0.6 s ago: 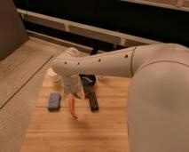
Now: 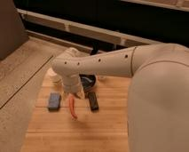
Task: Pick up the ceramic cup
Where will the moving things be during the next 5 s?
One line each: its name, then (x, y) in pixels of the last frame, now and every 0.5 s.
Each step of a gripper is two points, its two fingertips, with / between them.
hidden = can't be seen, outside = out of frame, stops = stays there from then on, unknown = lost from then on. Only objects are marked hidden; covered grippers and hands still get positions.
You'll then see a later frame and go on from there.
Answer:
robot's right gripper: (65, 101)/(83, 98) (65, 101)/(83, 98) (65, 101)/(83, 98) (65, 101)/(83, 98) (64, 93)/(82, 92) (66, 75)/(85, 76) (66, 73)/(85, 73) (68, 65)/(86, 64) (60, 63)/(77, 61) (56, 65)/(72, 62) (53, 69)/(69, 66)

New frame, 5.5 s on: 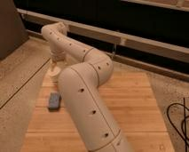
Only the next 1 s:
robot's right gripper: (53, 73)/(68, 70) (58, 78)/(66, 76) (61, 73)/(63, 73)

